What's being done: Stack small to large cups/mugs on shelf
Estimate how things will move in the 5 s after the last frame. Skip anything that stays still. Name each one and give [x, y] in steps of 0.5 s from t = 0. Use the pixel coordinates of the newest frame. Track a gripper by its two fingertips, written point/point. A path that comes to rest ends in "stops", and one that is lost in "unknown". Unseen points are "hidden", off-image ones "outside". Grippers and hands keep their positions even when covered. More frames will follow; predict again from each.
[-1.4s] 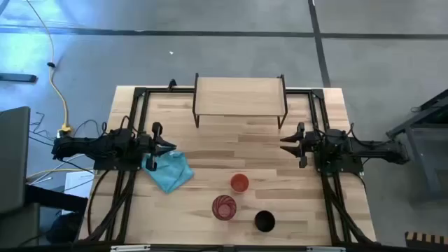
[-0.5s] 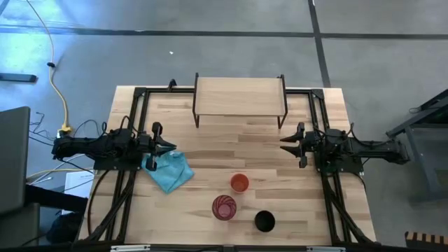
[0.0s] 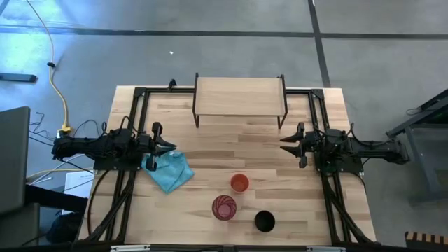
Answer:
robot's left gripper: [177, 147]/[176, 148] [177, 147]/[176, 148] [177, 142]/[177, 143] [176, 140]/[176, 141] [176, 138]/[176, 139] [174, 148]/[174, 149] [174, 144]/[174, 145] [180, 140]/[180, 141] [227, 150]/[227, 151] [239, 156]/[239, 162] [239, 168]/[239, 175]
robot's right gripper: [280, 146]/[279, 141] [280, 146]/[279, 141] [280, 146]/[279, 141] [280, 144]/[280, 139] [281, 141]/[280, 139] [281, 134]/[281, 132] [280, 135]/[280, 133] [290, 126]/[288, 122] [283, 131]/[282, 128] [280, 137]/[280, 134] [280, 137]/[280, 134]

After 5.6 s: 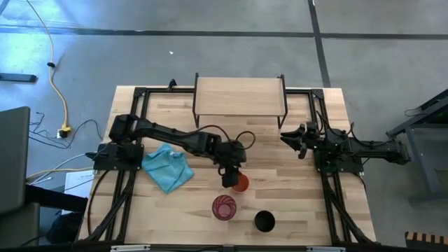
small orange cup: [239, 183] [239, 183] [238, 181] [237, 179] [237, 176] [231, 150] [222, 104] [213, 85] [210, 87] stops
robot's left gripper: [241, 167]/[242, 173] [240, 169]/[241, 176] [239, 172]/[240, 176] [237, 173]/[237, 176] [239, 169]/[239, 169] [232, 143]/[232, 143] [218, 91]/[218, 91] [208, 75]/[208, 75] [206, 79]/[206, 79] stops

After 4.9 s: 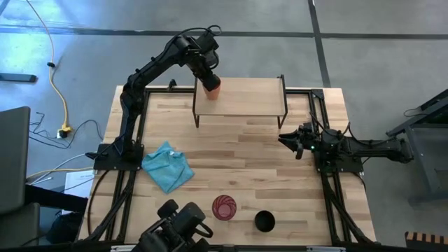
robot's left gripper: [209, 79]/[209, 79] [209, 81]/[209, 81] [209, 81]/[209, 81] [208, 80]/[210, 83] [210, 77]/[213, 81] [208, 64]/[211, 69] [205, 77]/[206, 82] [207, 124]/[205, 131] [208, 140]/[205, 148] [200, 147]/[197, 156] [211, 154]/[209, 162]
robot's right gripper: [277, 139]/[278, 136] [277, 139]/[278, 136] [277, 139]/[278, 136] [277, 139]/[278, 136] [277, 139]/[278, 136] [277, 139]/[278, 136] [280, 148]/[278, 144] [292, 152]/[288, 148] [286, 165]/[283, 159] [285, 188]/[284, 181] [276, 199]/[276, 192]

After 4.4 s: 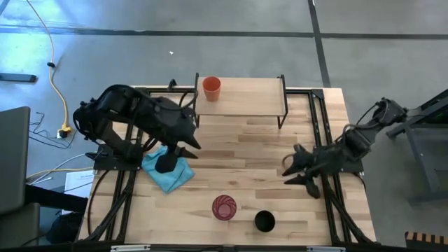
black cup: [265, 221] [265, 221] [265, 221] [265, 221] [265, 221] [263, 212] [261, 198] [256, 165] [252, 121] [245, 96] [244, 90]
robot's left gripper: [200, 149]/[198, 157] [209, 152]/[206, 160] [203, 163]/[201, 170] [200, 167]/[198, 174] [199, 168]/[198, 175] [199, 168]/[197, 175] [198, 168]/[197, 175] [198, 168]/[196, 175] [199, 165]/[198, 172] [199, 161]/[199, 168] [199, 159]/[199, 166]
robot's right gripper: [284, 184]/[283, 177] [278, 198]/[278, 192] [274, 203]/[274, 196] [270, 215]/[271, 208] [264, 217]/[265, 211] [260, 213]/[260, 212] [258, 197]/[258, 197] [257, 154]/[257, 154] [258, 108]/[258, 108] [251, 84]/[251, 84] [250, 79]/[250, 79]

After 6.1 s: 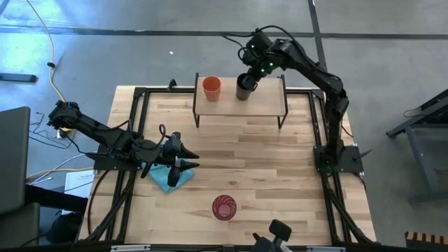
robot's right gripper: [248, 75]/[248, 75] [247, 77]/[247, 77] [247, 77]/[247, 77] [246, 78]/[247, 76] [242, 80]/[243, 79] [241, 79]/[242, 77] [240, 78]/[241, 76] [241, 77]/[242, 75] [245, 74]/[246, 71] [270, 85]/[272, 81] [279, 113]/[280, 109]

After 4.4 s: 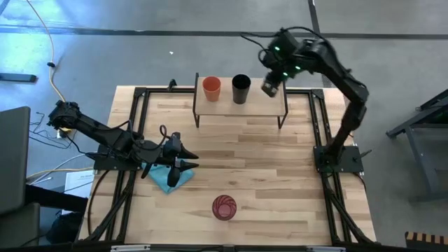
robot's left gripper: [199, 158]/[199, 165] [199, 158]/[199, 165] [191, 167]/[190, 173] [186, 168]/[186, 174] [174, 161]/[174, 168] [159, 147]/[158, 153] [159, 145]/[158, 151] [159, 146]/[158, 152] stops
robot's right gripper: [264, 82]/[266, 78] [280, 103]/[282, 99] [267, 156]/[266, 151] [250, 181]/[249, 176] [232, 196]/[232, 191] [225, 199]/[226, 194] [229, 201]/[230, 196] [225, 197]/[227, 192] [224, 199]/[225, 194] [224, 201]/[224, 196] [227, 197]/[227, 197]

